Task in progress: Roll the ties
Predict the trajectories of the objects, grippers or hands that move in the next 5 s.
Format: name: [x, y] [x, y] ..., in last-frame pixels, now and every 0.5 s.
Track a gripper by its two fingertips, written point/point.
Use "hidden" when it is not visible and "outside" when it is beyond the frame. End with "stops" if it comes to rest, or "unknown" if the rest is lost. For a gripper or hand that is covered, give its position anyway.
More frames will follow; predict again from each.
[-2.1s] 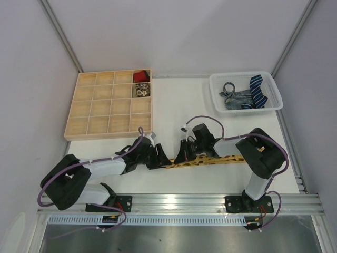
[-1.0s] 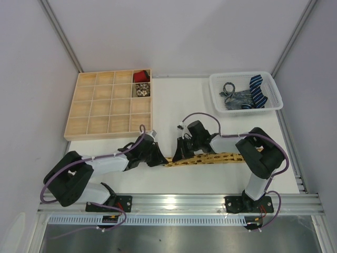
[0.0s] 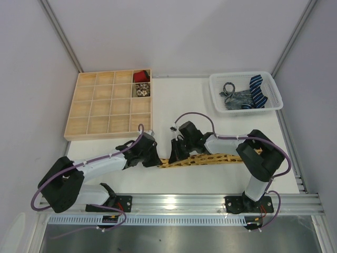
yellow patterned tie: [214, 159] [213, 158] [214, 158] [216, 158] [220, 157] [224, 157] [225, 157] [226, 156] stops
robot's left gripper: [161, 163]/[161, 163] [162, 162]/[162, 162] [167, 160]/[167, 160] [171, 159]/[171, 159] [176, 158]/[176, 158] [180, 158]/[180, 158] [182, 158]/[182, 158] [183, 159]/[183, 159] [185, 159]/[192, 158] [185, 159]/[195, 159] [185, 159]/[195, 159]
robot's right gripper: [170, 162]/[170, 162] [168, 162]/[168, 162] [167, 162]/[167, 162] [170, 161]/[170, 161] [176, 159]/[176, 159] [184, 157]/[184, 157] [184, 157]/[184, 157] [185, 157]/[185, 157] [192, 154]/[192, 154] [192, 152]/[192, 152] [189, 154]/[189, 154]

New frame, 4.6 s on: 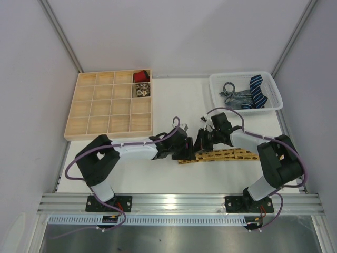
yellow patterned tie: [229, 155] [229, 155] [229, 156] [229, 156] [229, 156] [229, 156] [229, 156] [226, 156] [225, 157] [224, 158] [223, 159]
robot's left gripper: [185, 159]/[195, 159] [185, 160]/[195, 160] [178, 159]/[190, 160] [169, 162]/[180, 162] [175, 163]/[184, 160] [178, 162]/[186, 159] [182, 160]/[183, 159] [176, 160]/[176, 160] [172, 161]/[172, 161] [169, 161]/[169, 161] [169, 160]/[169, 160]

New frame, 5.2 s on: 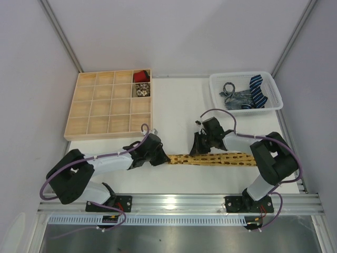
yellow patterned tie: [223, 159] [223, 159] [223, 159] [223, 158] [225, 158] [227, 157] [229, 157] stops
robot's left gripper: [168, 160]/[169, 160] [169, 160]/[169, 160] [169, 161]/[169, 161] [172, 159]/[173, 158] [180, 157]/[180, 157] [184, 156]/[184, 156] [186, 157]/[186, 157] [187, 157]/[188, 157] [187, 158]/[195, 157] [188, 158]/[198, 157] [188, 159]/[198, 159]
robot's right gripper: [191, 154]/[191, 154] [180, 155]/[180, 155] [177, 160]/[177, 160] [176, 159]/[176, 159] [180, 157]/[180, 157] [185, 156]/[185, 156] [194, 154]/[194, 154] [193, 154]/[193, 154] [195, 153]/[195, 153] [195, 147]/[195, 147] [190, 151]/[190, 151]

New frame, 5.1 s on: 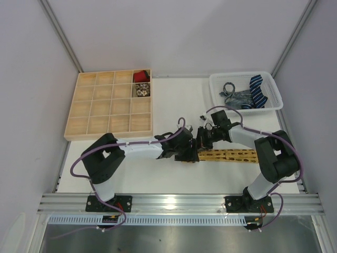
robot's left gripper: [187, 160]/[198, 160] [185, 161]/[196, 161] [182, 162]/[191, 162] [181, 164]/[184, 164] [187, 161]/[187, 161] [189, 164]/[189, 164] [189, 167]/[189, 167] [186, 162]/[186, 162] [185, 162]/[185, 162] [187, 164]/[187, 164] [189, 164]/[189, 164]
robot's right gripper: [190, 151]/[190, 151] [192, 152]/[192, 152] [191, 148]/[191, 148] [190, 145]/[190, 145] [190, 146]/[190, 146] [189, 140]/[189, 140] [188, 141]/[188, 141] [186, 144]/[186, 144] [187, 150]/[187, 150] stops

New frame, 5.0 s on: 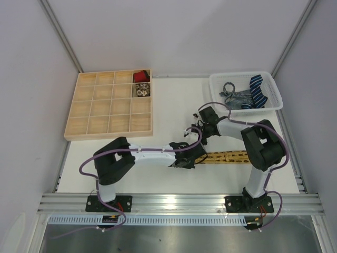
yellow patterned tie: [232, 157] [230, 157] [230, 157] [230, 157] [231, 157] [231, 157] [231, 157] [231, 157] [229, 158] [219, 159] [214, 159]
robot's left gripper: [189, 164]/[189, 164] [177, 163]/[182, 164] [168, 157]/[176, 155] [175, 158]/[183, 155] [178, 163]/[187, 160] [183, 157]/[193, 153] [183, 159]/[193, 154] [188, 159]/[195, 155] [189, 156]/[191, 156] [174, 156]/[176, 156] [172, 156]/[174, 156]
robot's right gripper: [187, 148]/[187, 148] [190, 141]/[190, 141] [188, 149]/[190, 149] [192, 157]/[193, 157] [195, 155]/[197, 156] [196, 155]/[197, 156] [196, 155]/[197, 156] [196, 155]/[198, 156] [196, 154]/[198, 155] [188, 151]/[189, 152] [180, 156]/[180, 156]

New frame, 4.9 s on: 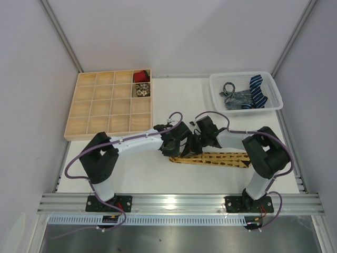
yellow patterned tie: [214, 159] [213, 159] [213, 159] [214, 159] [219, 157] [221, 157] [220, 157] [220, 157] [219, 157] [218, 157] [215, 156]
robot's left gripper: [172, 156]/[174, 156] [172, 156]/[174, 157] [176, 157]/[178, 157] [178, 157]/[180, 158] [183, 156]/[185, 156] [183, 155]/[190, 156] [179, 155]/[190, 156] [179, 156]/[184, 157] [176, 152]/[178, 153] stops
robot's right gripper: [181, 156]/[181, 156] [178, 156]/[178, 156] [177, 156]/[177, 156] [180, 155]/[180, 155] [190, 153]/[190, 153] [191, 157]/[191, 157] [191, 157]/[191, 157] [191, 157]/[191, 157] [191, 156]/[191, 156] [191, 155]/[191, 155] [184, 141]/[184, 141]

